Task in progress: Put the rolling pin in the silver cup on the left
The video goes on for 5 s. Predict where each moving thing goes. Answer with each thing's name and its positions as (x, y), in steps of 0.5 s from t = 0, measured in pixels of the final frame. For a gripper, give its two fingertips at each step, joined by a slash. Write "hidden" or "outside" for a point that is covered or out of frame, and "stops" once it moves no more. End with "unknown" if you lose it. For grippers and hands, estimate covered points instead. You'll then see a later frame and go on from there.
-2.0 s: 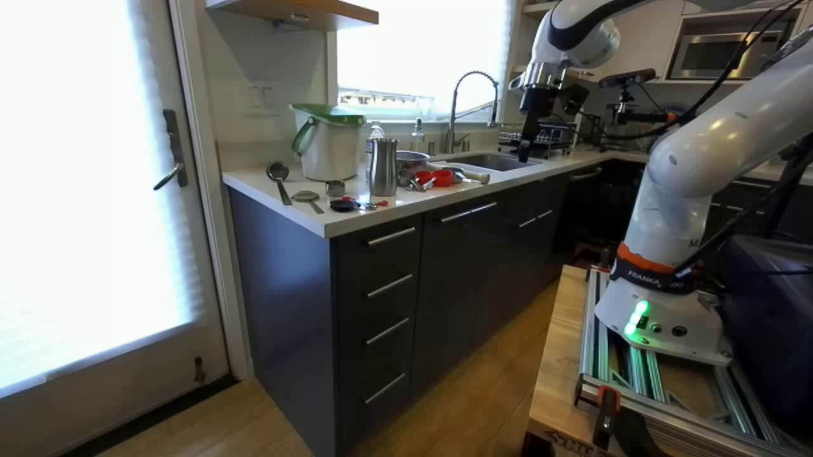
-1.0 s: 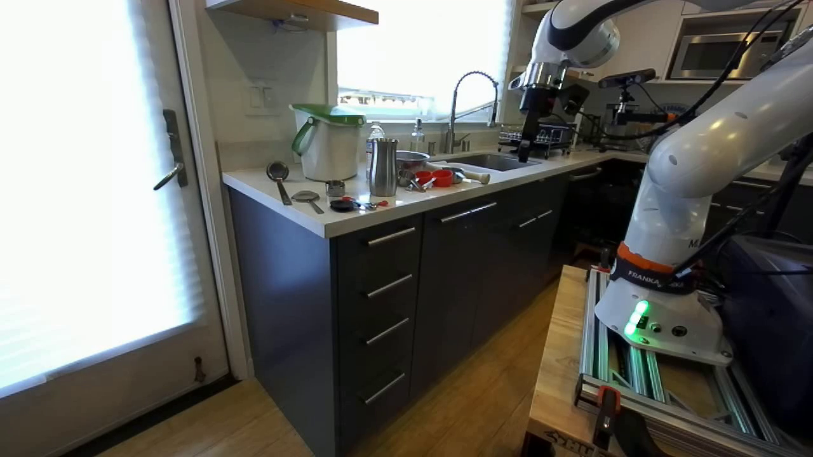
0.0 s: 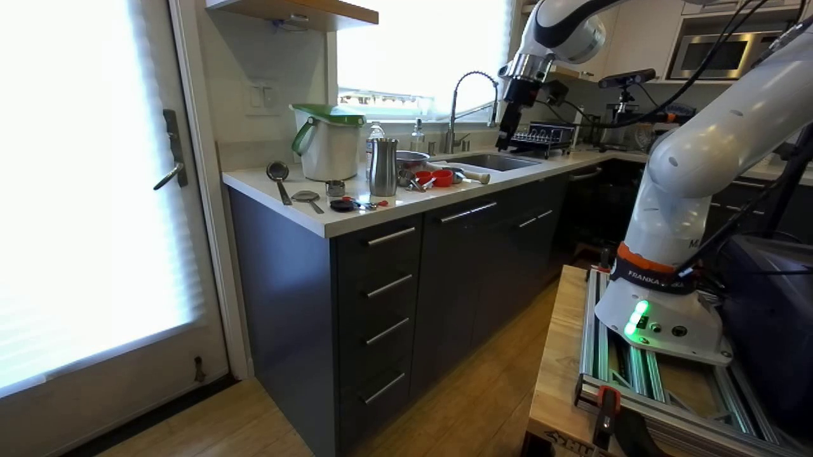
gripper: (503, 150)/(500, 149) (491, 155)/(483, 158) (486, 154)/(475, 157) (473, 149)/(460, 151) (472, 148)/(460, 150) (457, 151)/(442, 152) (452, 159)/(439, 161) (447, 161)/(435, 164) (444, 167)/(436, 170) (443, 170)/(439, 172) (451, 161)/(447, 162)

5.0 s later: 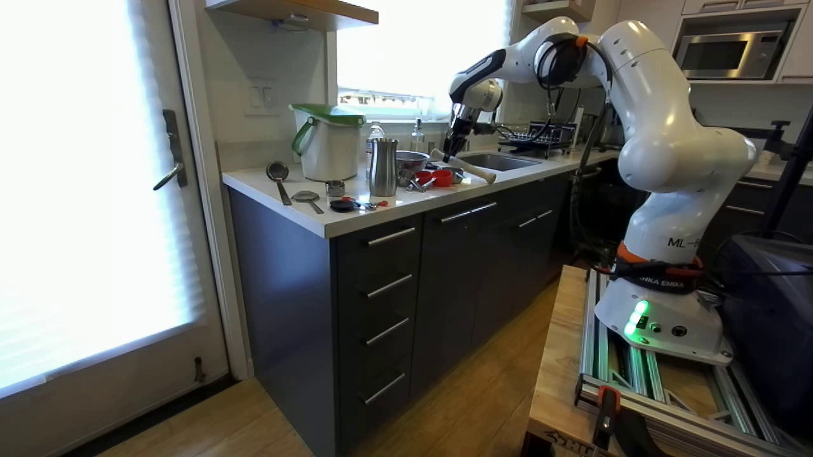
wooden rolling pin: (462, 165) (465, 148) (466, 137) (468, 130) (470, 112) (475, 86) (455, 65) (434, 56) (440, 58) (425, 52) (413, 46)
gripper: (451, 161)/(447, 162) (459, 137)/(453, 137) (471, 115)/(466, 114) (476, 108)/(471, 105) (472, 89)/(469, 85) (475, 62)/(475, 56) (449, 37)/(449, 29) (432, 28)/(432, 20) (433, 30)/(433, 21) (419, 18)/(420, 9) (406, 7)/outside

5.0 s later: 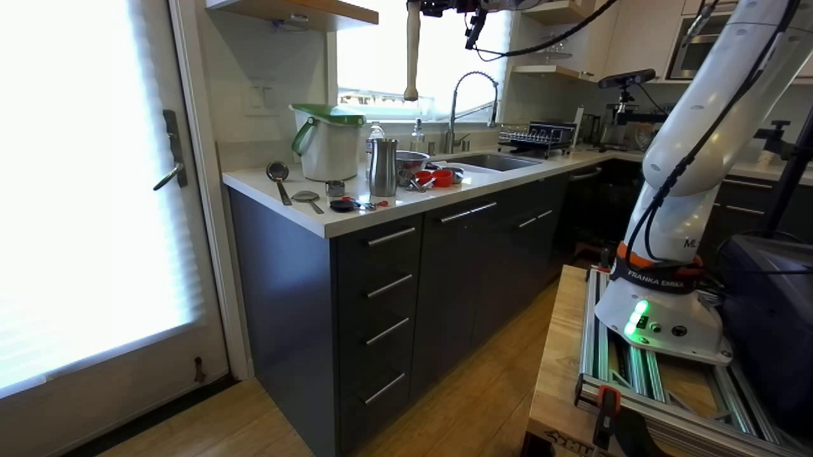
wooden rolling pin: (413, 46) (396, 48) (395, 63) (392, 73) (389, 79) (388, 83) (386, 88) (382, 100) (381, 126) (382, 139) (381, 143)
gripper: (406, 7)/outside (389, 4)/outside (390, 29)/(388, 24) (387, 38)/(383, 34) (383, 43)/(379, 41) (383, 45)/(379, 43) (382, 51)/(378, 49) (376, 63)/(372, 61) (377, 90)/(373, 89) (378, 107)/(374, 107) (378, 111)/(374, 111)

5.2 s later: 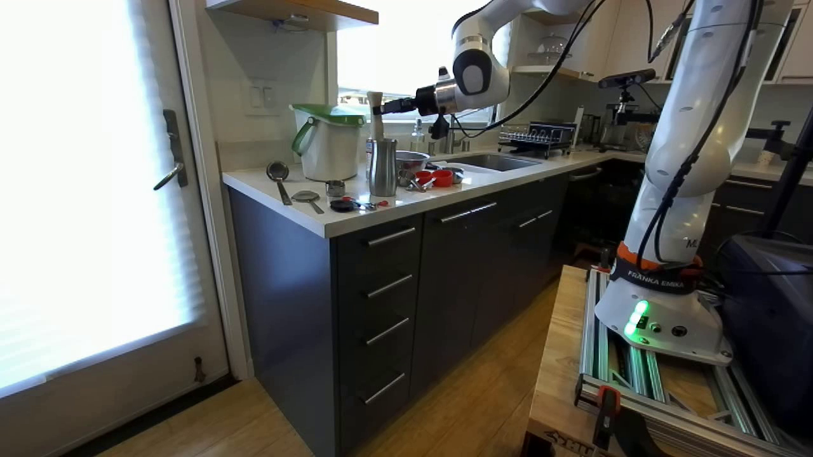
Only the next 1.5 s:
gripper: (378, 112)/(374, 112) (385, 111)/(375, 112) (399, 112)/(390, 112) (415, 124)/(411, 125)

